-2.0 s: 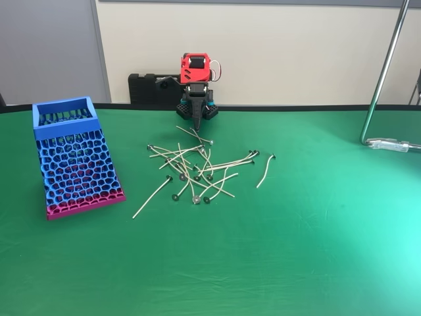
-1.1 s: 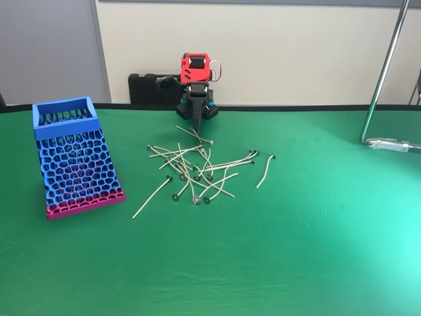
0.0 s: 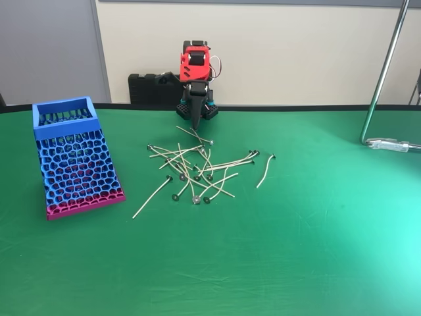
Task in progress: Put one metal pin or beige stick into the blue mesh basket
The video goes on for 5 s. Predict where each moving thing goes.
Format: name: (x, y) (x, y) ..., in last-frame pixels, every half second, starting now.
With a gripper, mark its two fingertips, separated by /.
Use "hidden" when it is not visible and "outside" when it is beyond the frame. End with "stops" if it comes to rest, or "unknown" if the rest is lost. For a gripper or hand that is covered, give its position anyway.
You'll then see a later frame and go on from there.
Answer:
beige wick with metal base: (184, 173) (184, 173) (184, 173) (184, 173) (184, 173) (184, 173) (184, 173) (184, 173) (184, 173) (184, 171) (186, 158)
gripper: (196, 131)/(196, 131) (194, 122)/(194, 122) (185, 127)/(185, 127) (178, 139)/(178, 139) (170, 143)/(170, 143) (174, 149)/(178, 152) (169, 152)/(174, 156) (166, 155)/(171, 159) (166, 157)/(170, 161) (164, 159)/(167, 161) (165, 156)/(165, 156)

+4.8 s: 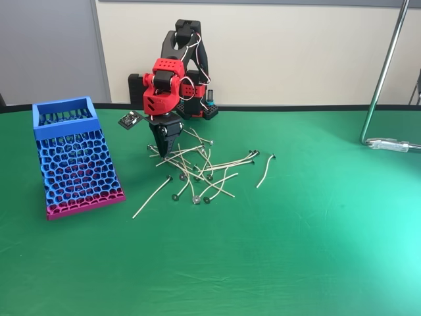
beige wick with metal base: (183, 169) (189, 143) (154, 93) (114, 64) (78, 58) (67, 66) (89, 145) (117, 215) (123, 228) stops
gripper: (164, 158)/(164, 158) (170, 142)/(170, 142) (149, 100)/(149, 100) (107, 71)/(107, 71) (73, 69)/(73, 69) (62, 76)/(62, 76) (65, 79)/(64, 75) (61, 77)/(60, 69) (99, 57)/(99, 51) (163, 64)/(163, 64) (189, 85)/(189, 85)

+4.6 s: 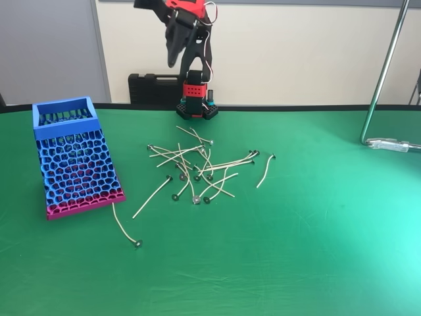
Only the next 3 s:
gripper: (171, 68)/(171, 68) (191, 88)/(191, 88) (195, 114)/(195, 114) (195, 132)/(195, 132) stops

